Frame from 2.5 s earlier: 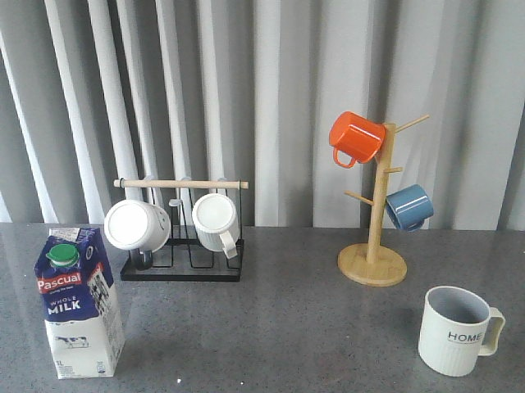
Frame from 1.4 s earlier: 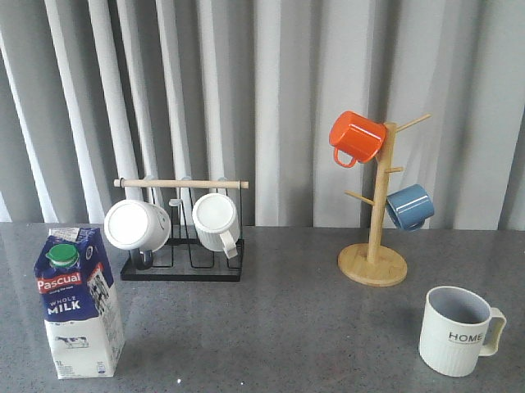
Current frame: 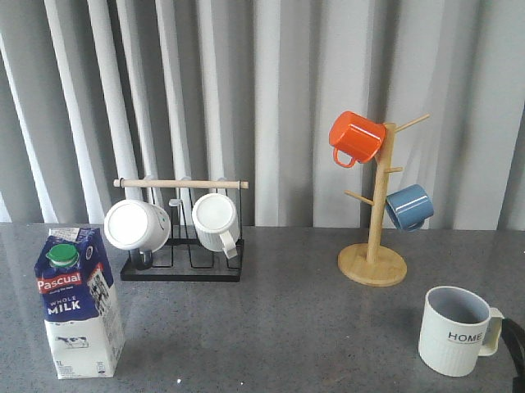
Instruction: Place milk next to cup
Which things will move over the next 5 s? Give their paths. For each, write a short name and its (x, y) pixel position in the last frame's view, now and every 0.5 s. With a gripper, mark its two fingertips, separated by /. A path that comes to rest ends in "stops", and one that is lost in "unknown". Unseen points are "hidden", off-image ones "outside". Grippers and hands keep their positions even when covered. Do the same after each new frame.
white HOME mug: (458, 331) (458, 331) (458, 331) (458, 331) (458, 331) (458, 331) (430, 317) (331, 307) (300, 331) (298, 345) (297, 344)
robot's right gripper: (517, 328)/outside (520, 341)/outside outside outside (512, 346)/outside (496, 343)/outside (450, 315)/(451, 315) (358, 291)/(359, 290) (321, 342)/(322, 341) (325, 339)/(332, 338) (325, 347)/(347, 342)

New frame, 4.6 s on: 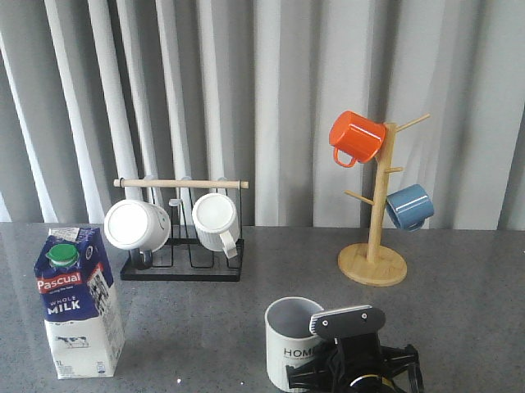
robot's left gripper: outside outside outside outside outside outside outside outside/(30, 221) (46, 260)/(93, 257) (66, 288)/(107, 284) (72, 284)/(100, 282)
robot's right gripper: (324, 341)/(333, 340) (326, 350)/(349, 344) (363, 298)/(387, 286) outside outside stops

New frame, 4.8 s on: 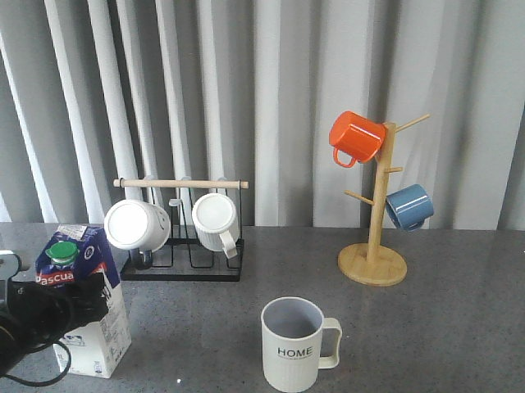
blue and white milk carton: (84, 301) (84, 301) (114, 267) (188, 267) (213, 306) (215, 305) (218, 305) (220, 304) (218, 309) stops
robot's left gripper: (72, 285)/(100, 283) (73, 284)/(100, 282) (55, 246)/(87, 238) (180, 247)/(212, 244) (204, 287)/(234, 282) (205, 288)/(235, 284) (206, 288)/(236, 284) (207, 293)/(247, 290) (193, 269)/(247, 264) (113, 119)/(126, 114) (22, 32)/(22, 32)

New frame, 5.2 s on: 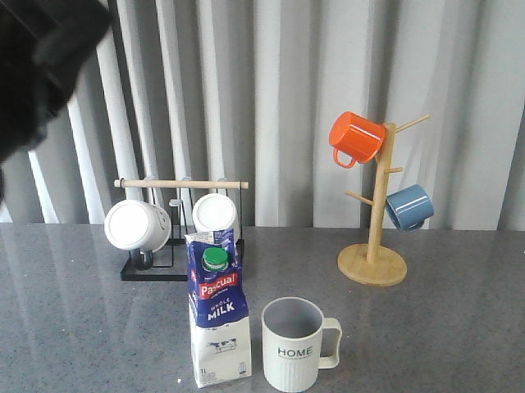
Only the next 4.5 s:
robot's left gripper: (96, 7)/(96, 7) (11, 290)/(11, 290) outside outside stops

